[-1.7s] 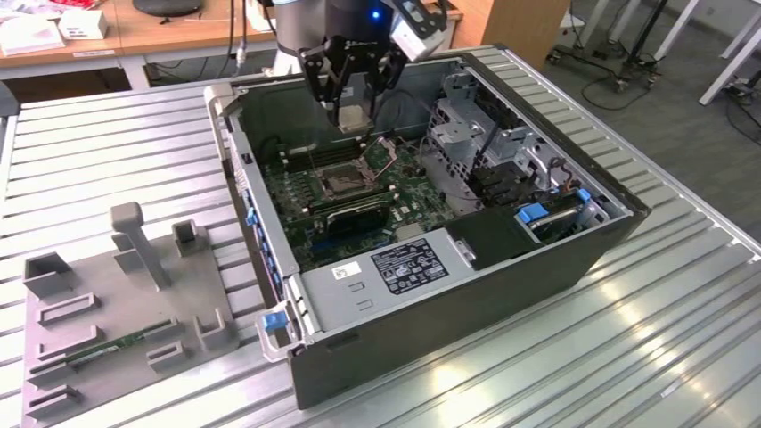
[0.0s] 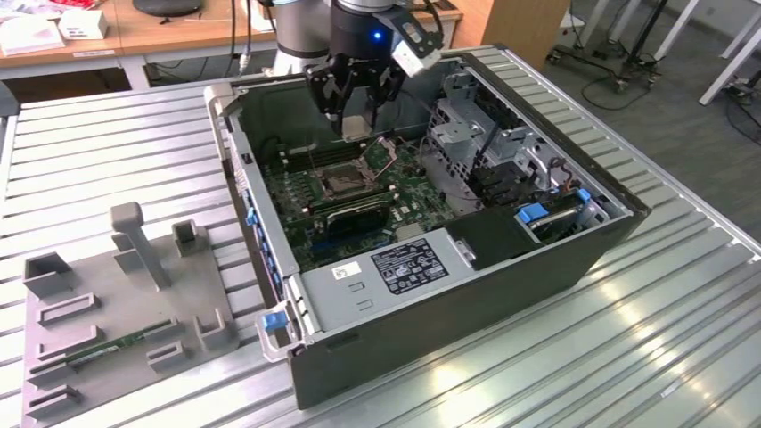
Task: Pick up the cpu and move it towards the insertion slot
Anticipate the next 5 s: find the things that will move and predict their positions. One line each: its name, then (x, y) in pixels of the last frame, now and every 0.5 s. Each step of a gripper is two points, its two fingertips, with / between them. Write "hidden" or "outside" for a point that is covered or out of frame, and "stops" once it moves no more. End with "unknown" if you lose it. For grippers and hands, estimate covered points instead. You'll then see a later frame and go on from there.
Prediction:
square silver CPU chip: (356, 127) (352, 128) (349, 130) (349, 134) (348, 138) (348, 142) (347, 146) (347, 149) (348, 145) (348, 142) (348, 138)
gripper: (401, 177)/(375, 184) (397, 176)/(371, 182) (394, 177)/(369, 183) (392, 179)/(368, 186) (391, 183)/(367, 190) (391, 187)/(367, 194) (390, 191)/(366, 198) (389, 194)/(365, 201) (389, 194)/(365, 200) (390, 190)/(366, 196) (391, 184)/(367, 190)

